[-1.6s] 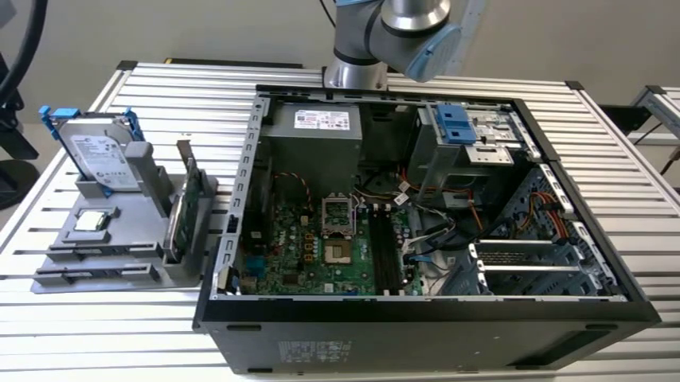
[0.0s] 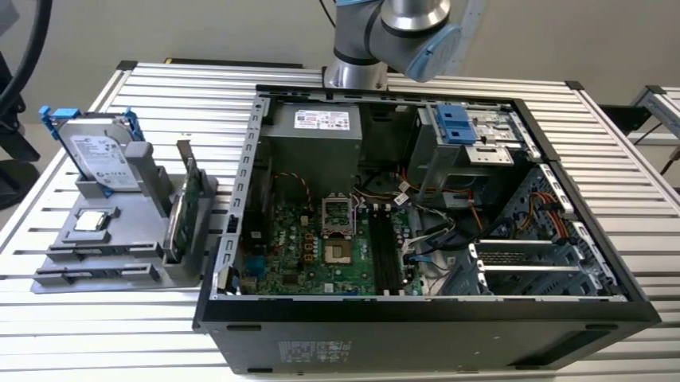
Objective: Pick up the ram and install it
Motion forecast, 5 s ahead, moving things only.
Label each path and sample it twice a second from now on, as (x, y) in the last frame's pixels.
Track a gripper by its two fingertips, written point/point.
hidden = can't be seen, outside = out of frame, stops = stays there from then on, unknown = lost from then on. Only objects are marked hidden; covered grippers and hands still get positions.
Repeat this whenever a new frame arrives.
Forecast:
gripper: outside/(32, 140) outside/(32, 140) outside/(33, 142) outside/(34, 142) outside/(34, 144) outside/(36, 146) (0, 213)/(37, 147) (2, 214)/(38, 149) stops

